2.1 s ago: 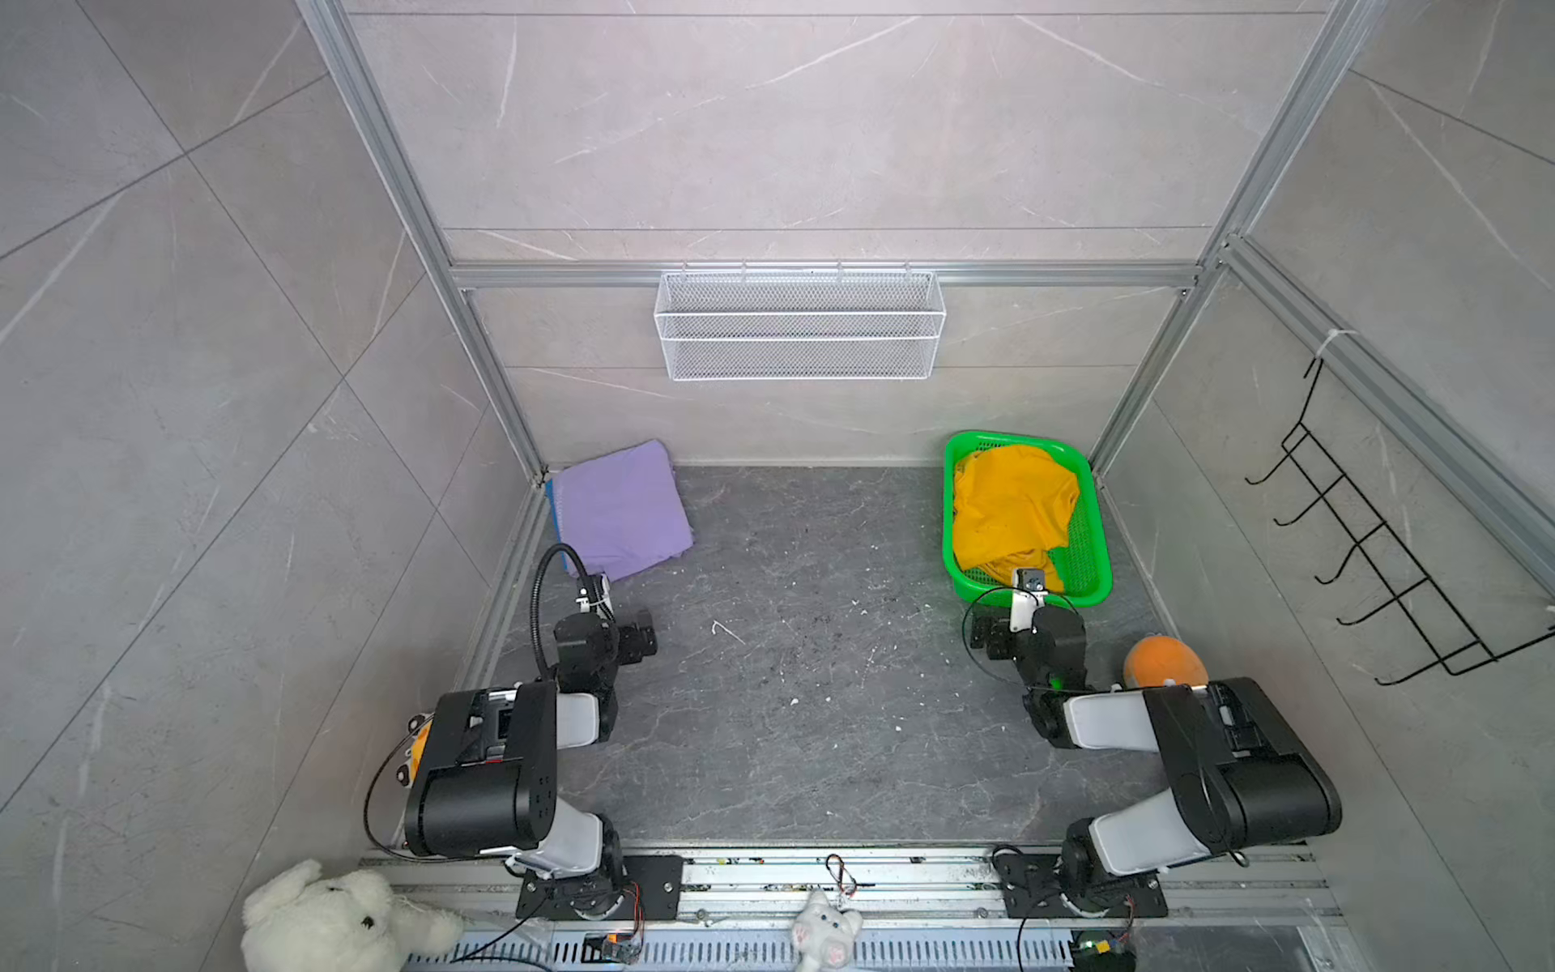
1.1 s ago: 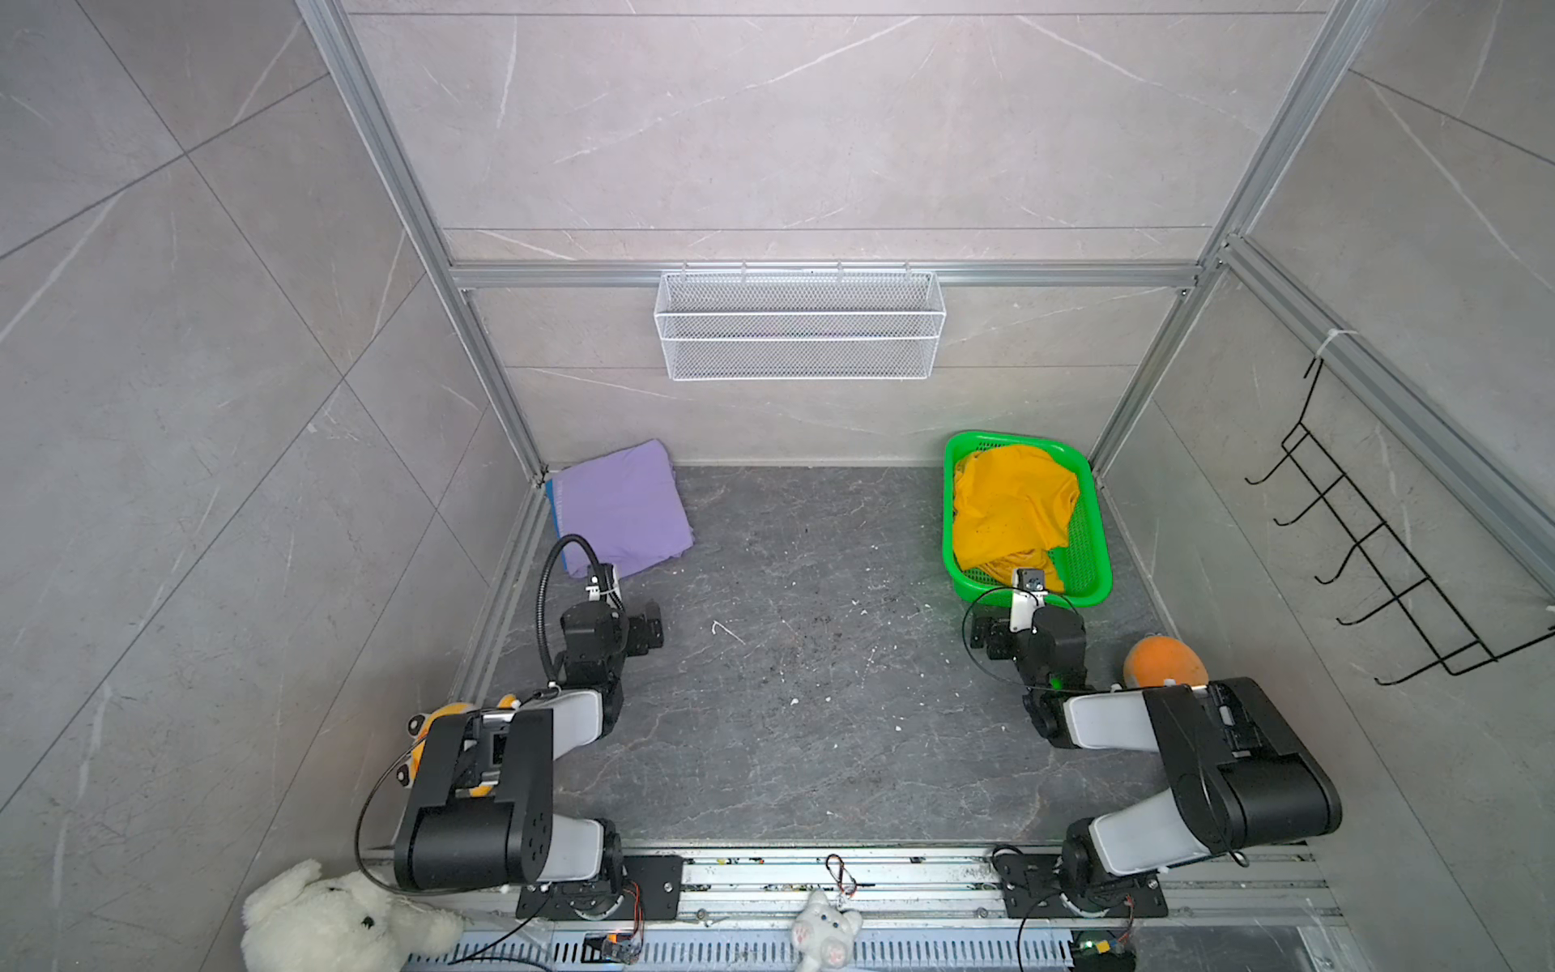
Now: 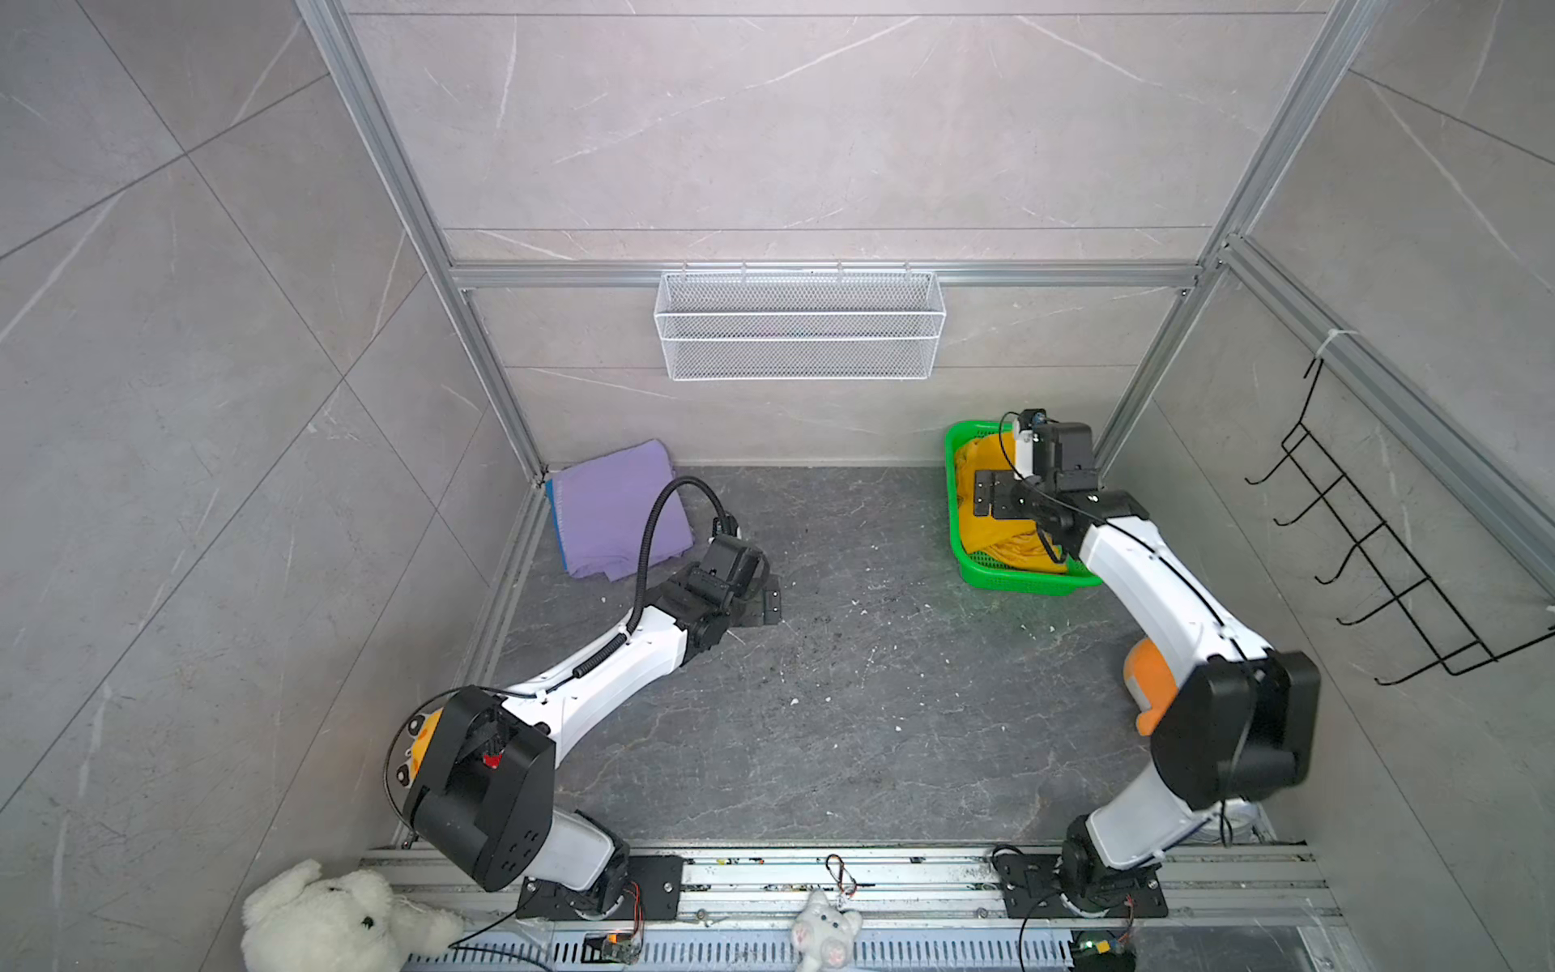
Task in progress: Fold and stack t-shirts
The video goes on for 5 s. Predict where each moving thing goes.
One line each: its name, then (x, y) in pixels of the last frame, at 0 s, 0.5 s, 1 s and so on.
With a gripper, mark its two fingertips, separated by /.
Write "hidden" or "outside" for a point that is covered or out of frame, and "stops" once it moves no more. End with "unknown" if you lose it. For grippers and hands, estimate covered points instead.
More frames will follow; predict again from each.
yellow t-shirt: (1013, 505) (1016, 505) (1016, 508) (1007, 519) (987, 536) (943, 571) (809, 666) (786, 712) stops
left gripper: (777, 620)/(777, 586) (773, 639)/(768, 600) (765, 646)/(761, 605) (770, 631)/(765, 590) (739, 629)/(735, 589) (706, 627)/(702, 589) (687, 615)/(678, 580) (653, 641)/(650, 611) (649, 647)/(650, 618) (658, 645)/(657, 617) (661, 651)/(658, 629)
right gripper: (974, 513)/(974, 474) (977, 513)/(979, 481) (991, 508)/(994, 476) (985, 544)/(987, 519) (975, 552)/(976, 529) (944, 564)/(943, 543) (828, 612)/(823, 599) (828, 679)/(813, 656) (857, 721)/(835, 689) (867, 735)/(843, 701) (863, 741)/(838, 707)

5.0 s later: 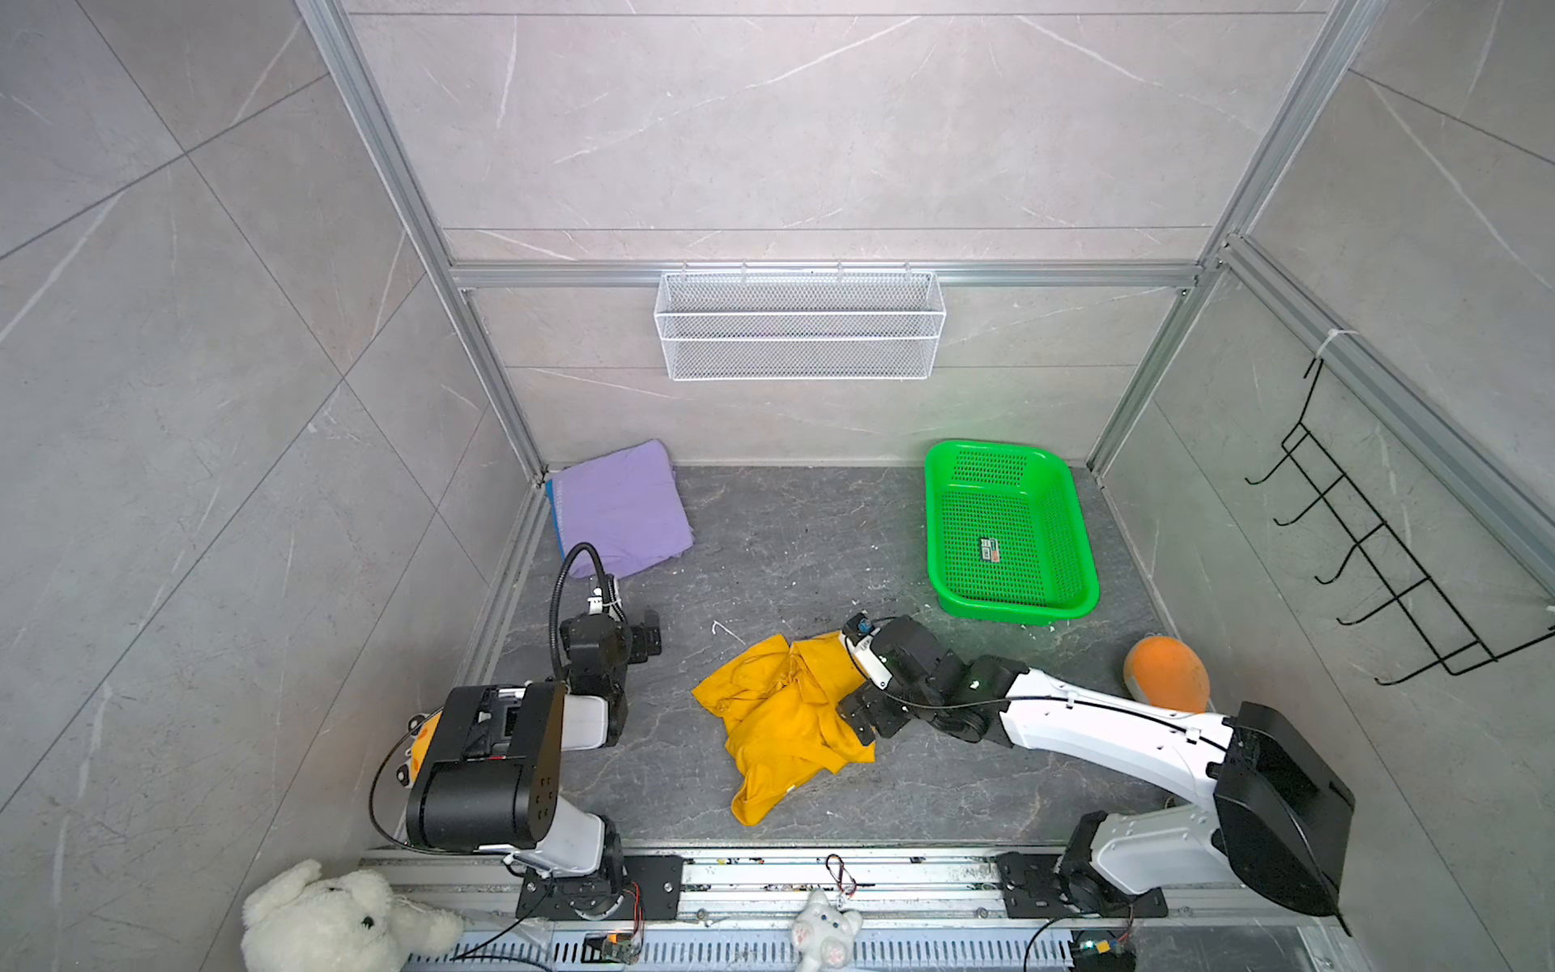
left gripper: (661, 651)/(658, 629) (661, 651)/(658, 629) (661, 651)/(658, 629) (661, 651)/(658, 629) (661, 651)/(658, 629) (661, 651)/(658, 629) (660, 650)/(657, 628) (657, 647)/(654, 625) (654, 607)/(646, 574) (698, 615)/(691, 575) (711, 635)/(704, 594)
right gripper: (863, 741)/(838, 707) (858, 750)/(833, 717) (858, 771)/(832, 737) (861, 777)/(836, 741) (869, 780)/(845, 740) (862, 746)/(839, 707) (865, 679)/(843, 643) (920, 640)/(904, 603) (911, 653)/(889, 619) (912, 629)/(903, 605) (882, 603)/(878, 583)

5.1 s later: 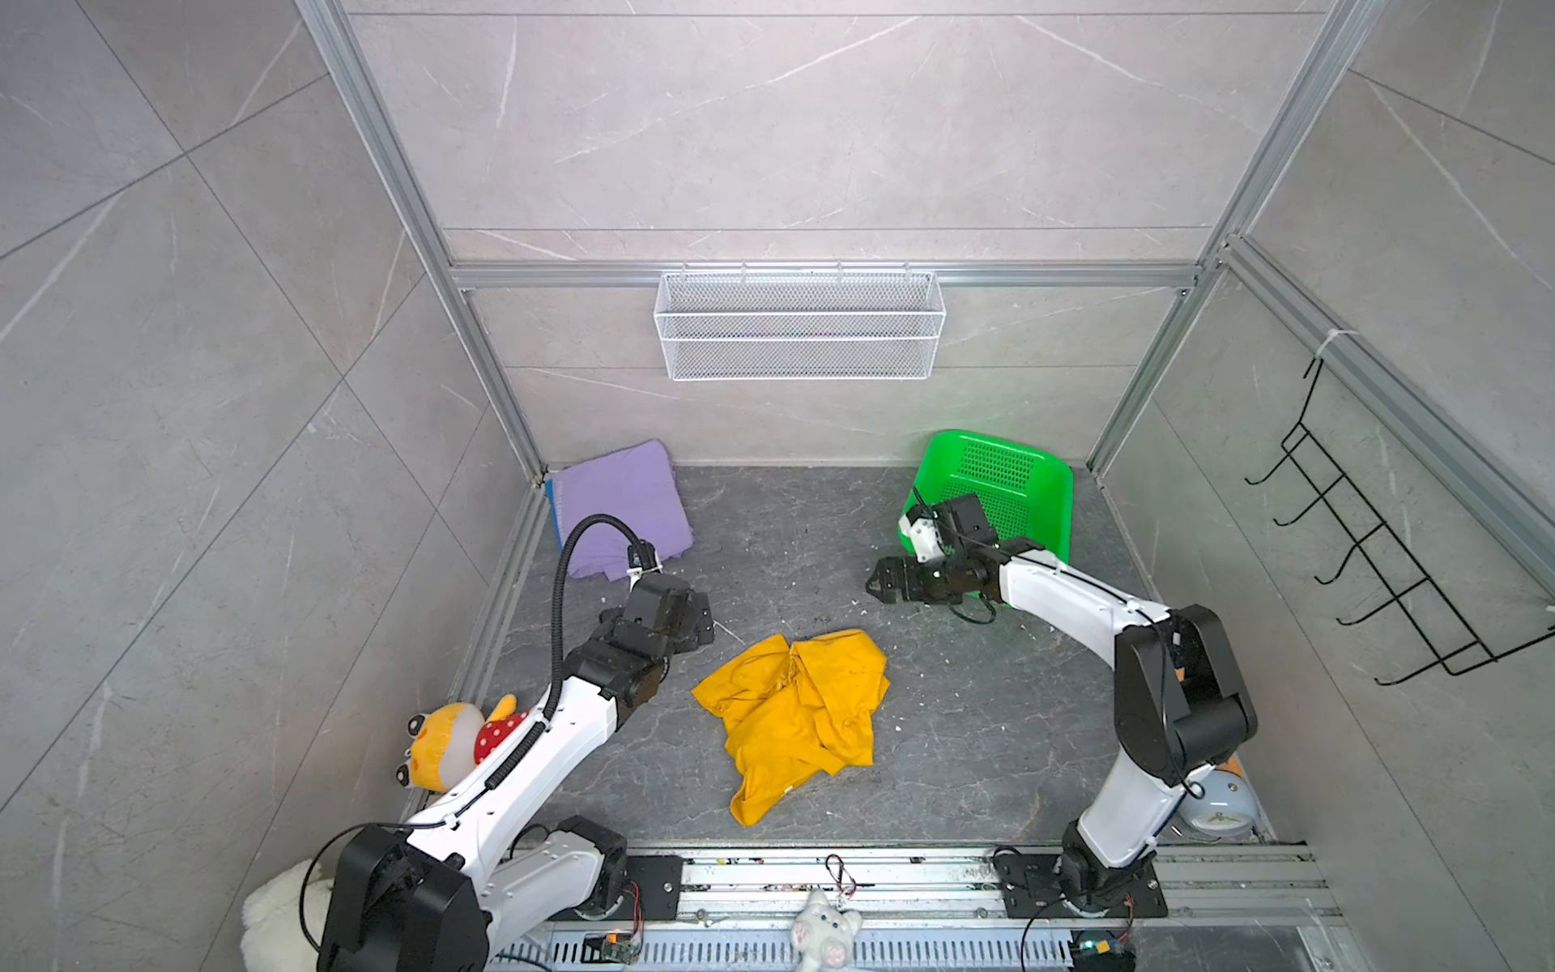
green plastic basket: (989, 513) (1008, 515) (1028, 547) (1030, 544) (1030, 549) (1039, 548) (1067, 548) (1094, 549) (1107, 549) stops
right gripper: (875, 598)/(870, 578) (916, 610)/(914, 590) (923, 632)/(916, 610) (935, 661)/(935, 637) (923, 697)/(916, 671) (873, 591)/(870, 567) (903, 533)/(908, 503) (937, 521)/(942, 491) (954, 552)/(959, 523) (952, 557)/(944, 530) (943, 539)/(920, 515)

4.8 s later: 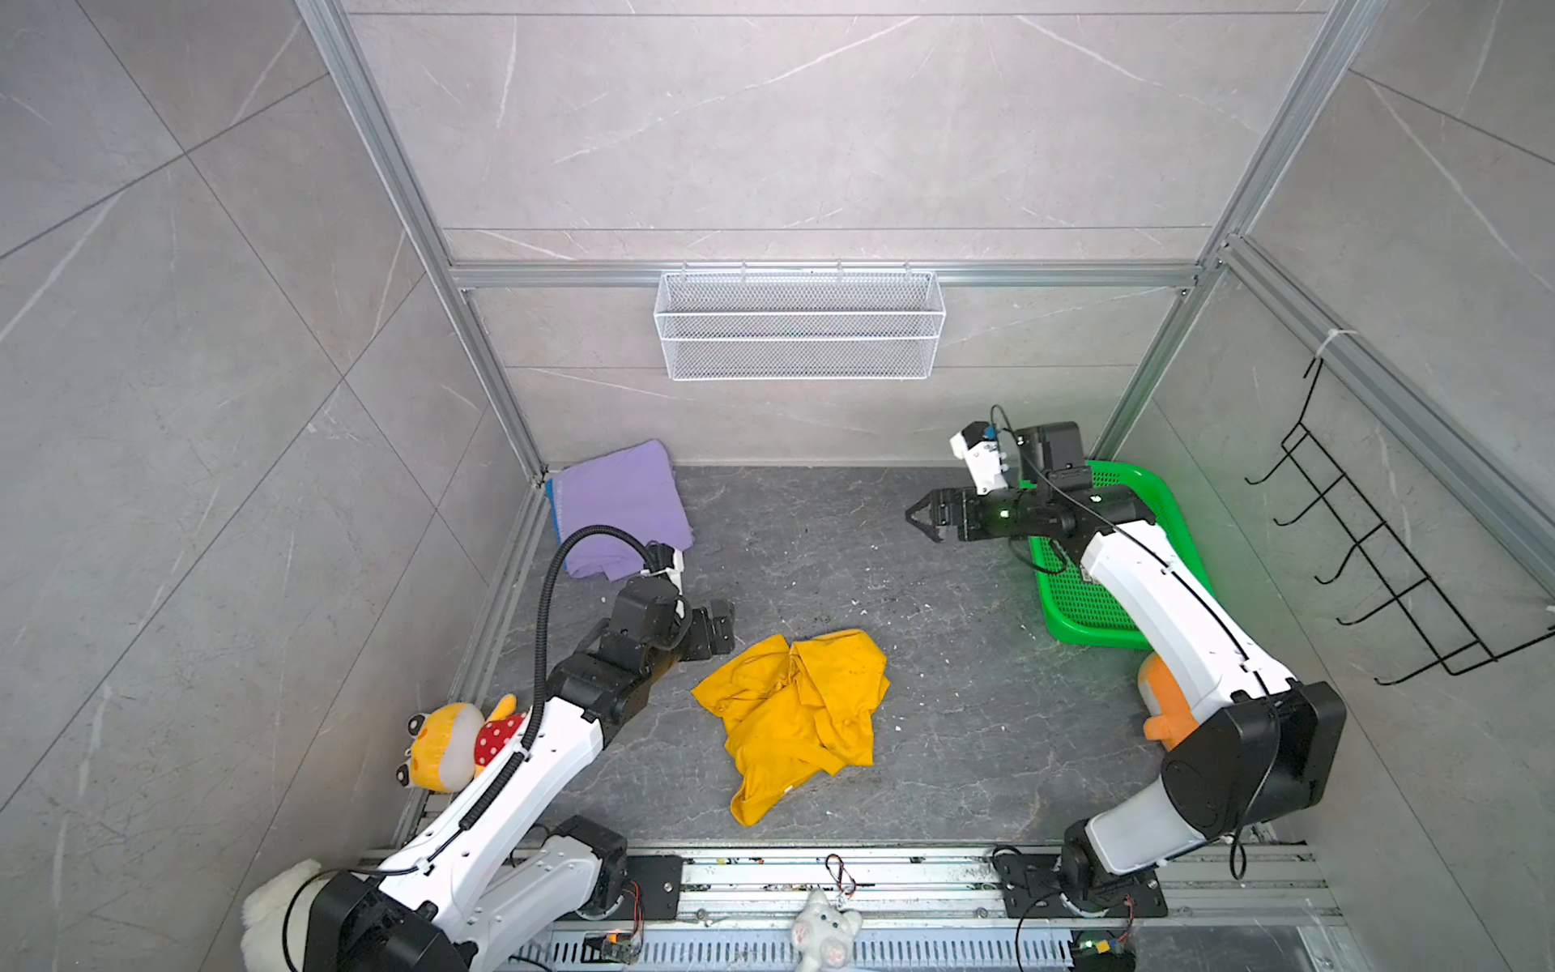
yellow t-shirt: (792, 714) (792, 714) (792, 714) (792, 714) (792, 714) (792, 714) (792, 714) (792, 714) (792, 714) (804, 676) (816, 574)
green plastic basket: (1118, 552) (1114, 548) (1110, 545) (1105, 542) (1047, 510) (1086, 479) (1091, 505) stops
left gripper: (731, 649)/(729, 605) (733, 646)/(731, 603) (735, 642)/(732, 600) (736, 639)/(734, 598) (739, 632)/(739, 588) (739, 622)/(739, 578) (741, 617)/(741, 573) (741, 612)/(741, 569) (731, 625)/(734, 583) (729, 627)/(731, 586) (699, 603)/(695, 565)
right gripper: (933, 537)/(906, 513) (959, 541)/(941, 519) (985, 545)/(976, 526) (1011, 549)/(1011, 532) (965, 532)/(965, 515) (1001, 498)/(1001, 481) (1006, 515)/(1006, 498) (943, 544)/(928, 505) (882, 695)/(870, 663) (863, 561)/(858, 549) (810, 450)/(805, 438)

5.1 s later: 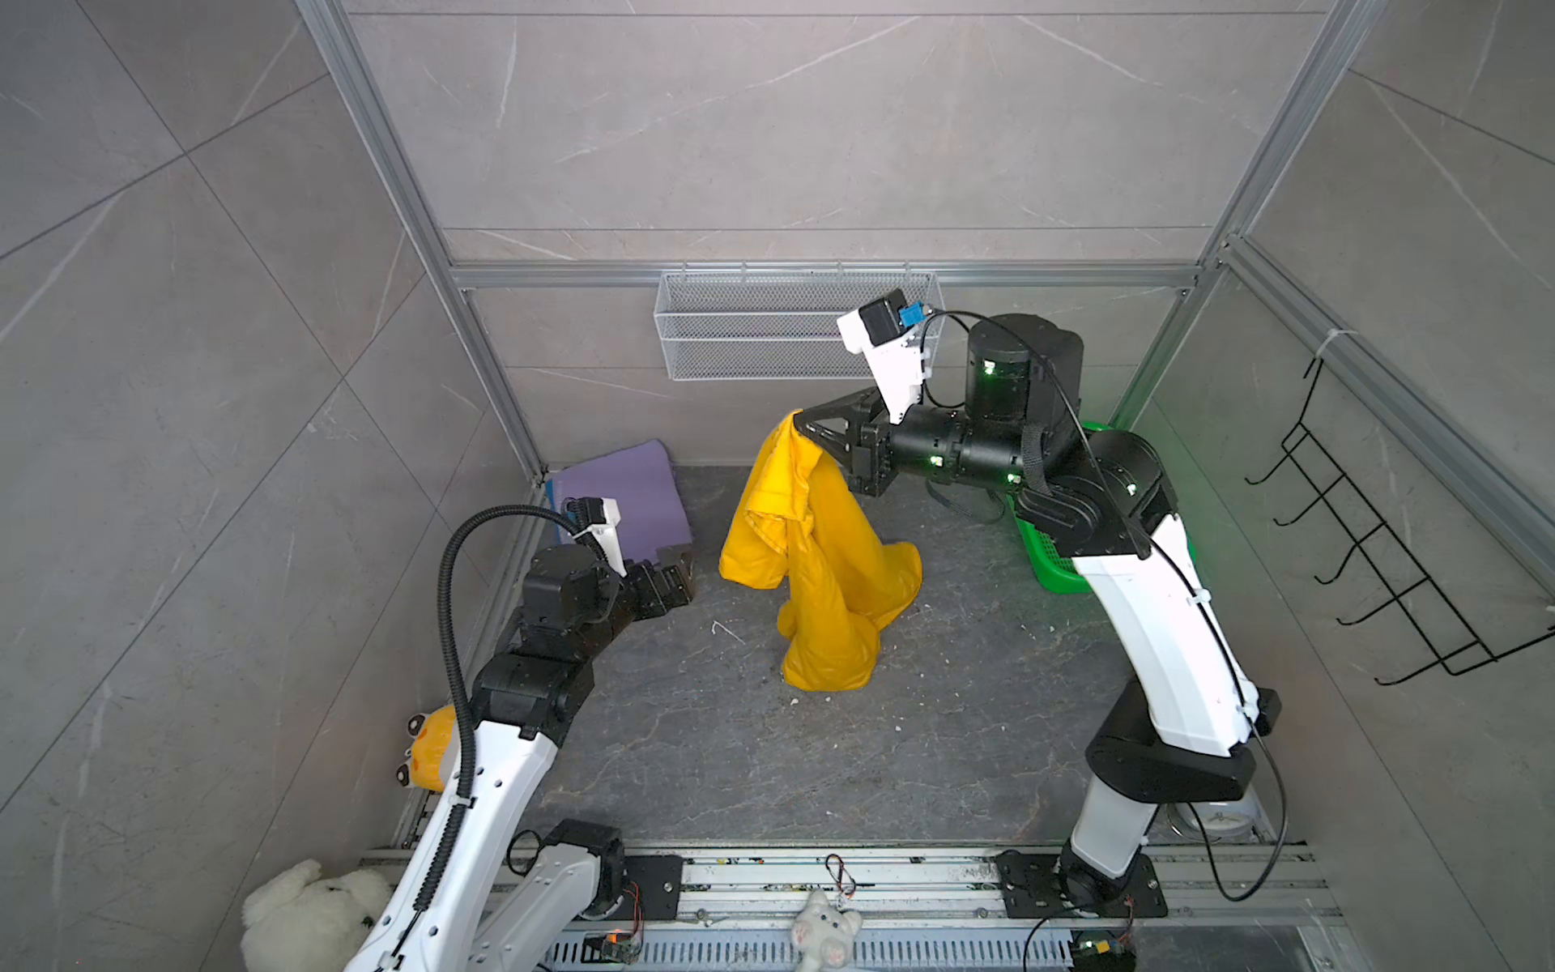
yellow t-shirt: (819, 554) (831, 599) (922, 653) (935, 659) (921, 651) (860, 642) (840, 646) (817, 596) (782, 513) (803, 501) (811, 545)
left gripper: (692, 598)/(688, 561) (726, 624)/(726, 593) (746, 629)/(752, 601) (795, 651)/(796, 620) (787, 578)/(789, 563) (744, 570)/(746, 557) (725, 579)/(727, 567) (679, 524)/(679, 511) (612, 437)/(607, 423) (637, 414)/(633, 400) (660, 477)/(657, 454)
right gripper: (799, 428)/(794, 416) (890, 488)/(885, 475) (1017, 611)/(1014, 588) (976, 637)/(968, 591) (973, 649)/(963, 605) (936, 651)/(930, 616) (915, 659)/(905, 626) (946, 577)/(938, 549) (1001, 433)/(999, 416) (1001, 411)/(1001, 396) (1004, 460)/(999, 439)

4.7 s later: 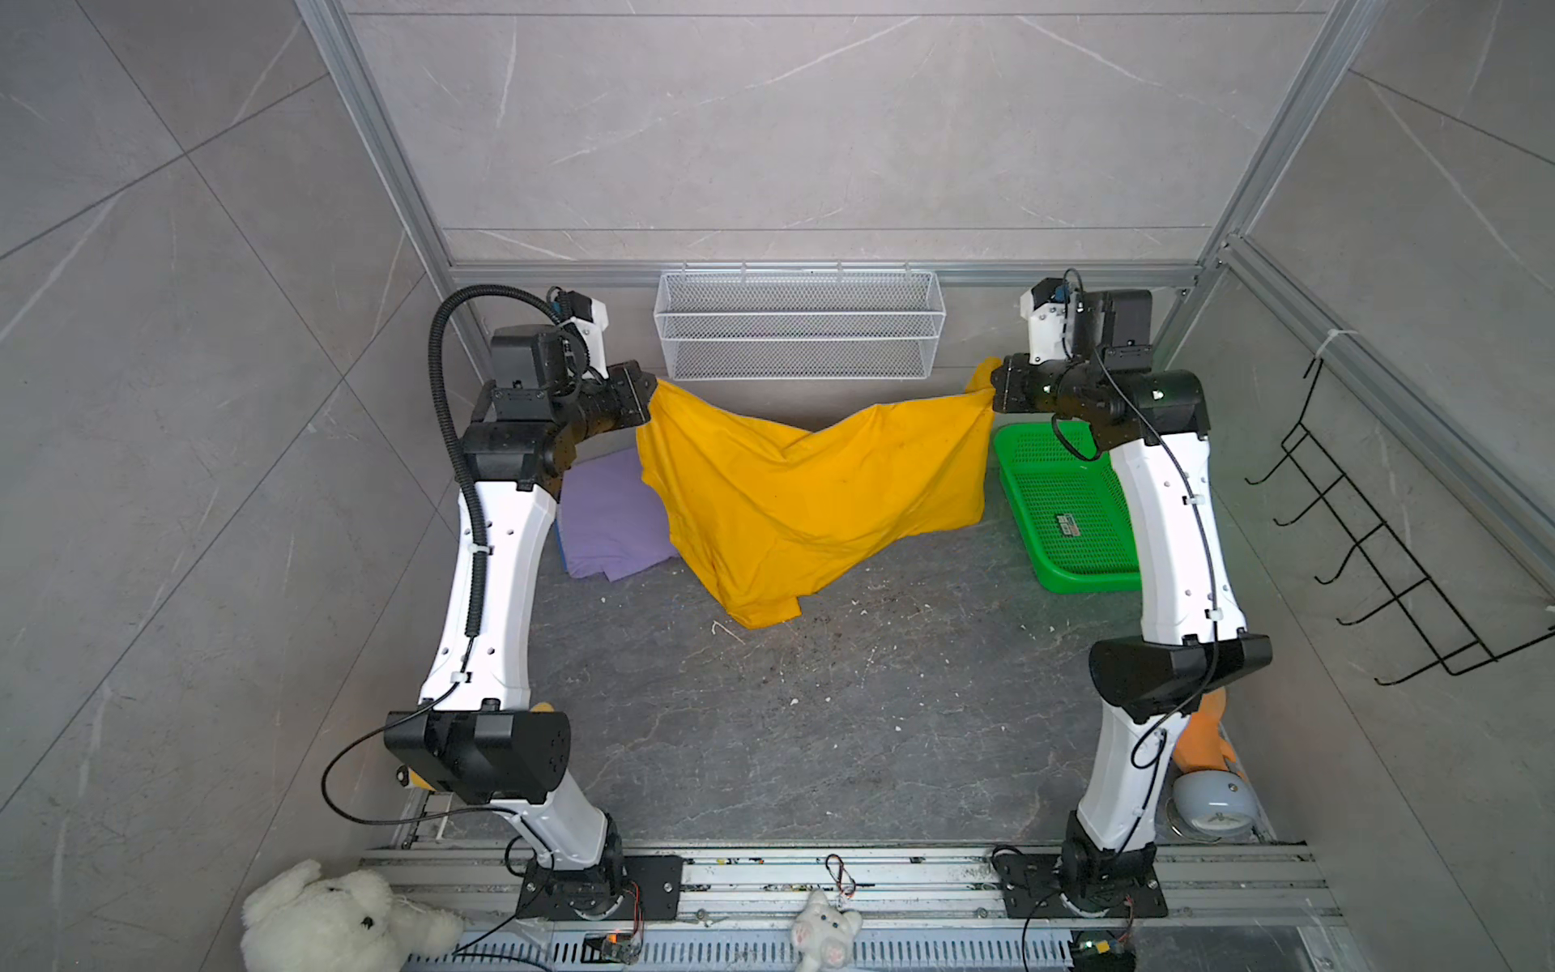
yellow t-shirt: (802, 486) (819, 597) (831, 678) stops
left gripper: (656, 389)/(654, 377) (663, 554)/(661, 522) (671, 679)/(667, 635) (684, 691)/(671, 656) (685, 699)/(672, 665) (683, 705)/(672, 671) (685, 713)/(675, 684) (671, 678)/(663, 653) (655, 635)/(649, 615) (646, 616)/(641, 601) (646, 617)/(641, 603)
right gripper: (994, 386)/(994, 372) (1012, 525)/(1004, 498) (1010, 635)/(995, 600) (950, 663)/(936, 635) (931, 673)/(916, 646) (931, 673)/(917, 646) (933, 673)/(920, 644) (944, 671)/(936, 641) (956, 669)/(953, 638) (947, 702)/(945, 671) (954, 745)/(952, 710)

